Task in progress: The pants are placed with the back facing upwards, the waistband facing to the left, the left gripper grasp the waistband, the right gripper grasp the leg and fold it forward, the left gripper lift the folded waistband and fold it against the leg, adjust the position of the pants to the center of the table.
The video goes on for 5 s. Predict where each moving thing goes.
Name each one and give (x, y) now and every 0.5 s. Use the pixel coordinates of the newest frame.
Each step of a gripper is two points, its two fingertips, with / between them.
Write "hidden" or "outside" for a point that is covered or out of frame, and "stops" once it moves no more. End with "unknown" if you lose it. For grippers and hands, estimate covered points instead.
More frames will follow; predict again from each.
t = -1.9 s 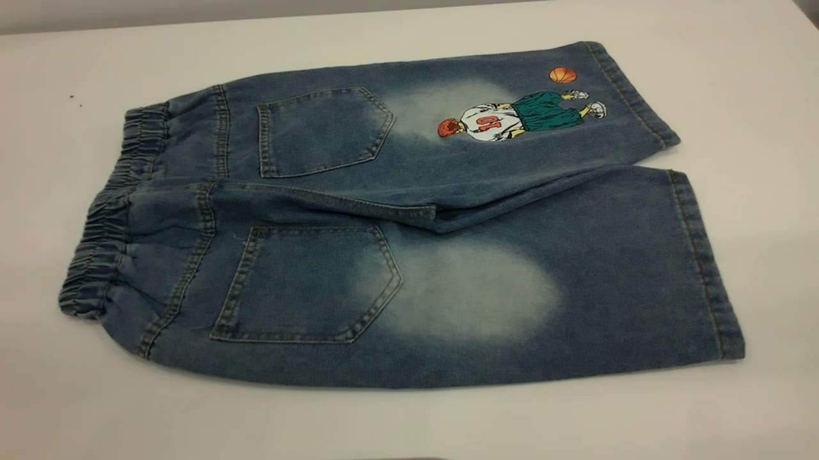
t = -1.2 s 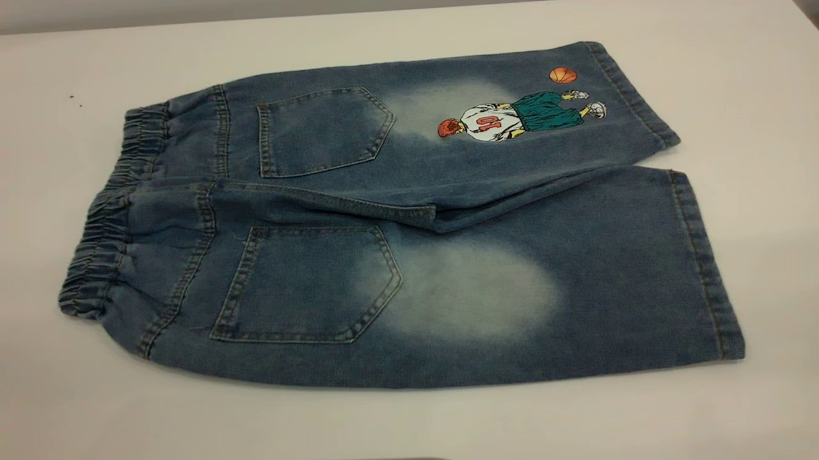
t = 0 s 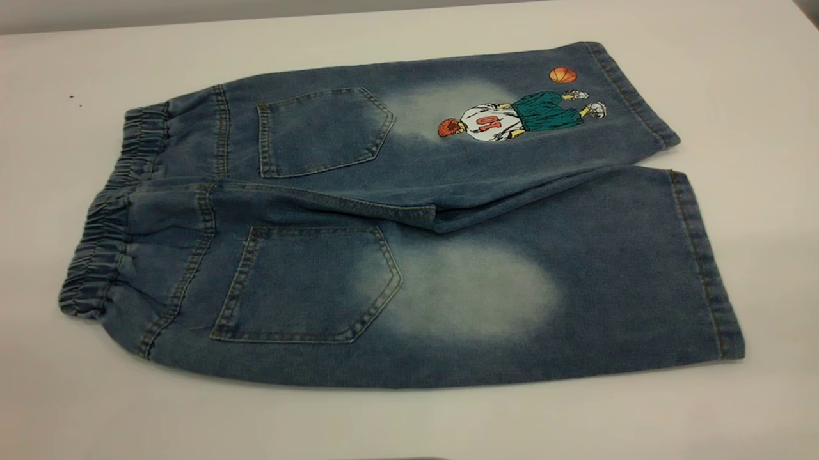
robot's left gripper: outside outside outside outside outside/(72, 282) (14, 290)/(84, 261) (41, 285)/(108, 263) (81, 301)/(135, 287) (112, 260)/(122, 257) (106, 207)/(116, 205) (106, 207)/(116, 205)
robot's right gripper: outside outside outside (773, 72)/outside (766, 60)/outside (768, 55)/outside (768, 51)/outside (768, 51)/outside (734, 127)/(790, 155) (725, 350)/(787, 380) (672, 368)/(726, 403)

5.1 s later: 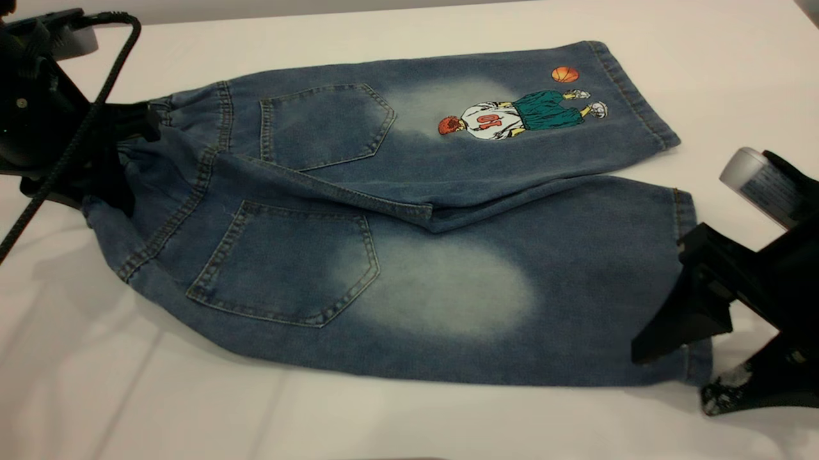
blue denim pants: (404, 218) (400, 216) (377, 209) (337, 188) (329, 164) (347, 148) (350, 130) (348, 120) stops
robot's left gripper: (106, 207)/(116, 205) (105, 208)/(116, 206) (102, 216)/(113, 214) (39, 194)/(51, 192) (15, 155)/(26, 150) (91, 193)/(98, 185) (102, 115)/(105, 106) (125, 107)/(125, 98) (138, 94)/(139, 79) (137, 90)/(149, 45) (129, 93)/(139, 47)
robot's right gripper: (662, 366)/(714, 402) (635, 310)/(666, 336) (625, 294)/(627, 297) (534, 107)/(535, 111) outside (543, 43)/(544, 46) (536, 55)/(537, 57) (557, 64)/(557, 67) (563, 66)/(564, 71) (555, 51)/(559, 80) (543, 38)/(550, 82)

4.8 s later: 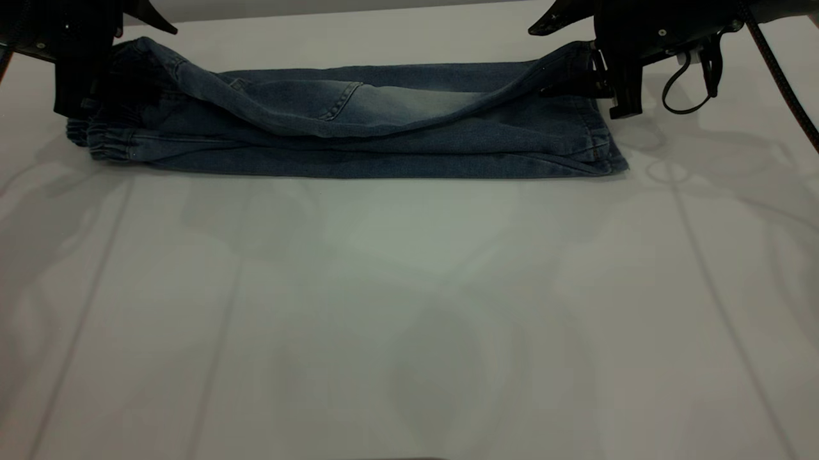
blue denim pants: (348, 119) (343, 111) (343, 110) (346, 110) (352, 110) (356, 110) (356, 110) (356, 110) (357, 110) (362, 109) (374, 106)
robot's left gripper: (137, 89)/(149, 44) (134, 36)/outside (128, 26)/outside (131, 74)/(149, 33) (138, 38)/outside outside (65, 61)/(95, 25) (75, 146)/(111, 106) (114, 159)/(145, 119) (120, 146)/(148, 109) (161, 96)/(166, 91)
robot's right gripper: (549, 42)/(556, 84) (521, 25)/(530, 72) (506, 12)/(514, 61) outside outside outside outside outside outside outside outside/(452, 11)

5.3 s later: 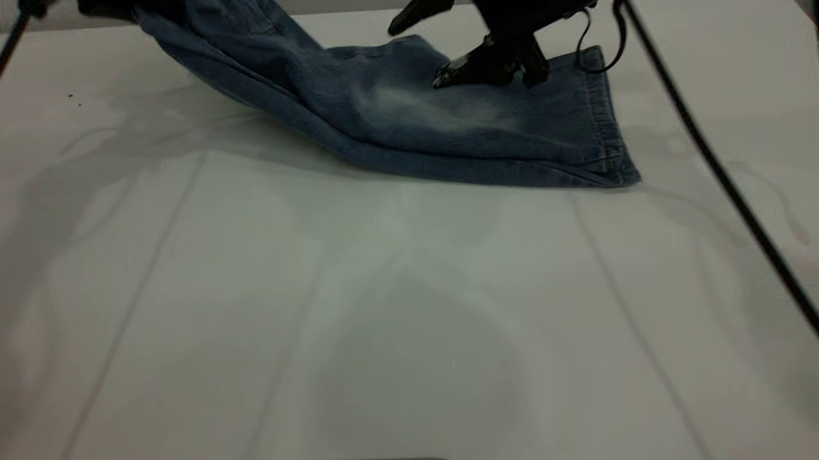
blue denim pants: (384, 102) (377, 112) (369, 129) (380, 143) (415, 155) (430, 160) (435, 162) (438, 164) (437, 177) (436, 196) (437, 197)
robot's left gripper: (156, 21)/(162, 17) outside outside outside (463, 124)/(471, 124) (458, 89)/(512, 95) outside outside outside outside outside
robot's right gripper: (413, 24)/(441, 62) (337, 102)/(372, 130) (317, 52)/(351, 84) outside outside outside outside (416, 96)/(467, 92) (411, 199)/(460, 193) (416, 232)/(466, 217) outside

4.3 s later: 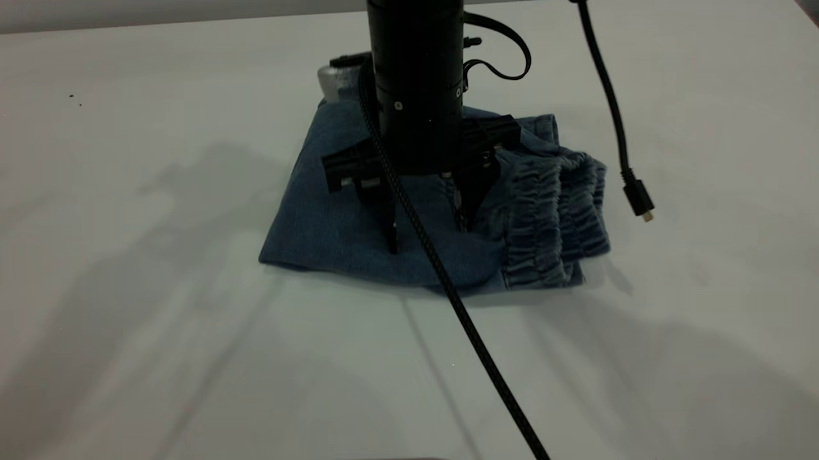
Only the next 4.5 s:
robot's right gripper: (402, 230)/(452, 220) (420, 109)/(474, 92) outside outside outside outside outside outside outside outside

